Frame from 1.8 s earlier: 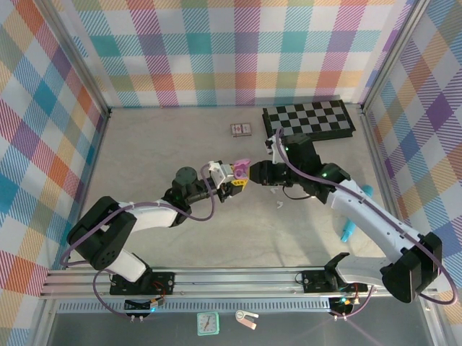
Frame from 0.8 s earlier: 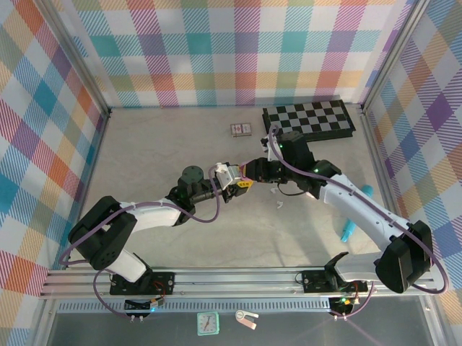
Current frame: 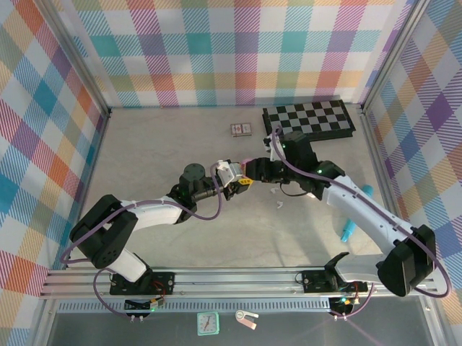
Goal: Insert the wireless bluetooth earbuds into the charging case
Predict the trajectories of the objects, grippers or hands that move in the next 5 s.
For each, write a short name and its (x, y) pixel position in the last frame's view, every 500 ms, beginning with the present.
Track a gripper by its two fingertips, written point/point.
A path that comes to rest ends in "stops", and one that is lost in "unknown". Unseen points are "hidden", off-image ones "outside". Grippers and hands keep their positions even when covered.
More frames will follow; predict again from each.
purple charging case: (248, 168) (248, 169) (248, 168) (249, 167) (248, 165) (247, 167) (245, 162) (242, 156) (240, 151) stops
robot's left gripper: (249, 170)/(253, 178) (249, 170)/(252, 178) (248, 170)/(252, 179) (249, 166)/(253, 174) (250, 162)/(254, 171) (249, 162)/(254, 173) (237, 167)/(248, 187) (222, 177)/(237, 199) (205, 174)/(225, 189) (176, 162)/(199, 169) (172, 179)/(190, 187)
robot's right gripper: (245, 170)/(252, 171) (253, 160)/(266, 161) (251, 158)/(264, 160) (257, 163)/(265, 171) (249, 159)/(250, 166) (250, 161)/(251, 165) (255, 154)/(258, 157) (244, 149)/(248, 152) (240, 145)/(245, 149) (245, 139)/(261, 143) (252, 158)/(268, 160)

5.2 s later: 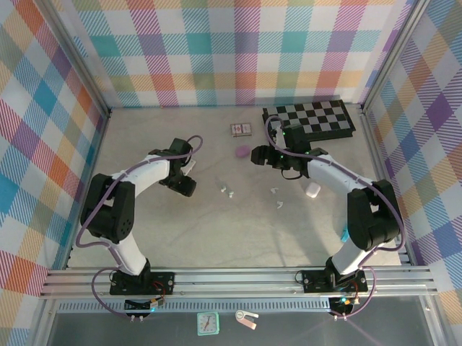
mint green charging case: hidden hidden hidden (210, 170) (219, 170) (219, 170) (220, 167) (224, 157) (228, 148) stops
robot's left gripper: (171, 184)/(187, 191) (175, 190)/(183, 194) (183, 179)/(191, 183) (209, 174)/(214, 180) (217, 173)/(221, 179) (216, 172)/(220, 178) (212, 169)/(223, 185) (212, 155)/(227, 177) (218, 144)/(229, 164) (224, 145)/(231, 161) (225, 145)/(231, 160)
robot's right gripper: (253, 157)/(268, 160) (253, 158)/(269, 160) (251, 158)/(265, 161) (238, 163)/(247, 169) (222, 170)/(231, 176) (222, 169)/(226, 172) (224, 168)/(226, 170) (236, 156)/(237, 158) (237, 147)/(236, 149) stops

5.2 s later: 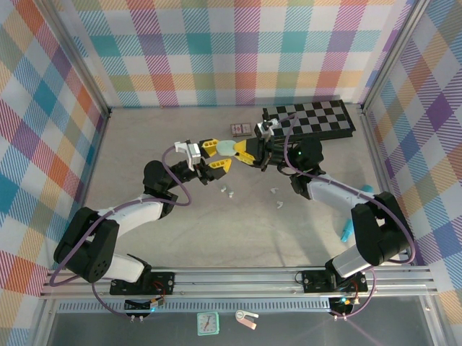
mint green charging case: (227, 148) (225, 150) (227, 152) (227, 155) (227, 160) (228, 164) (228, 163) (229, 163) (227, 162) (220, 160) (212, 159)
robot's left gripper: (226, 146)/(231, 159) (226, 147)/(231, 158) (227, 149)/(231, 159) (227, 152)/(230, 161) (228, 160)/(229, 168) (230, 163)/(231, 172) (230, 164)/(231, 172) (230, 163)/(231, 171) (231, 167)/(231, 175) (219, 163)/(221, 170) (211, 160)/(213, 168)
robot's right gripper: (235, 149)/(234, 151) (234, 151)/(233, 153) (235, 149)/(233, 155) (241, 149)/(247, 148) (236, 171)/(247, 152) (235, 171)/(246, 151) (235, 169)/(248, 149) (236, 162)/(250, 141) (237, 153)/(254, 133) (243, 160)/(259, 143) (252, 161)/(267, 166)

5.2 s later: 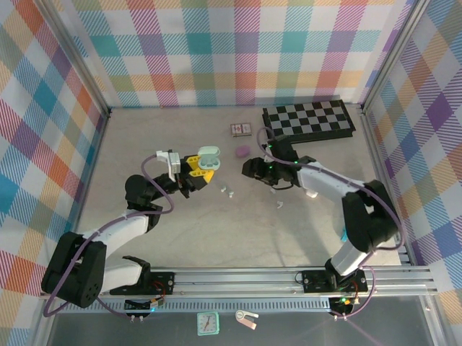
mint green charging case: (209, 158) (209, 159) (208, 159) (208, 159) (208, 159) (207, 159) (206, 159) (203, 157) (191, 151) (180, 143) (175, 141)
mint green earbud: (231, 194) (231, 194) (230, 195) (229, 195) (228, 196) (230, 197) (244, 203) (264, 215) (270, 217) stops
robot's left gripper: (209, 161)/(212, 169) (209, 162)/(211, 170) (208, 162)/(211, 170) (208, 162)/(211, 170) (208, 161)/(211, 169) (207, 161)/(210, 168) (207, 161)/(210, 169) (206, 160)/(209, 168) (192, 154)/(196, 160) (176, 145)/(182, 150) (173, 144)/(179, 148)
robot's right gripper: (243, 173)/(254, 177) (230, 186)/(237, 189) (228, 188)/(235, 191) (226, 189)/(231, 191) (223, 193)/(229, 194) (226, 195)/(230, 195) (238, 199)/(242, 200) (261, 215)/(266, 215) (265, 211)/(276, 210) (261, 209)/(271, 205) (263, 214)/(271, 210)

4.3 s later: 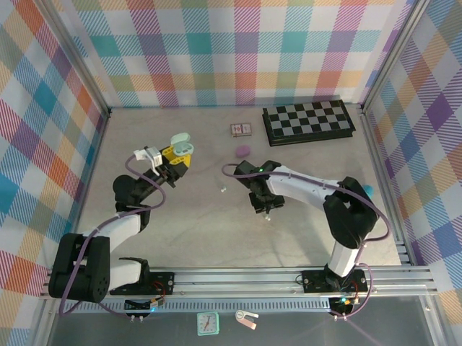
mint green charging case: (182, 144) (177, 142) (173, 140) (172, 139) (172, 140) (186, 145) (203, 152) (220, 158) (236, 164) (239, 166) (241, 167)
robot's left gripper: (182, 148)/(188, 154) (173, 144)/(179, 148) (173, 144)/(179, 148) (173, 144)/(179, 148) (173, 144)/(179, 149) (173, 144)/(179, 149) (189, 151)/(194, 156) (220, 161)/(224, 168) (234, 166)/(239, 174) (239, 169)/(243, 177) (240, 169)/(244, 177)
robot's right gripper: (263, 208)/(274, 205) (262, 213)/(270, 208) (265, 217)/(273, 212) (269, 217)/(275, 213) (271, 216)/(275, 214) (270, 211)/(273, 209) (264, 197)/(269, 197) (259, 187)/(264, 188) (249, 176)/(253, 177) (238, 166)/(242, 168) (236, 167)/(240, 169)

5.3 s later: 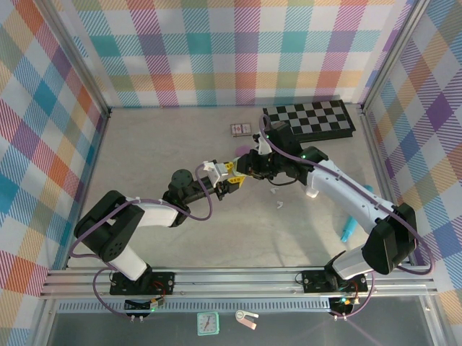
mint green charging case: (241, 167) (241, 167) (226, 161) (211, 156) (199, 152) stops
robot's left gripper: (240, 168)/(244, 176) (239, 168)/(244, 176) (222, 156)/(227, 163) (201, 152)/(207, 158) (198, 154)/(204, 161) (200, 155)/(205, 162) stops
robot's right gripper: (236, 169)/(240, 170) (235, 168)/(243, 171) (252, 166)/(263, 169) (242, 175)/(251, 179) (225, 178)/(233, 182) (218, 181)/(225, 184) (217, 186)/(225, 189) (217, 187)/(223, 189) stops

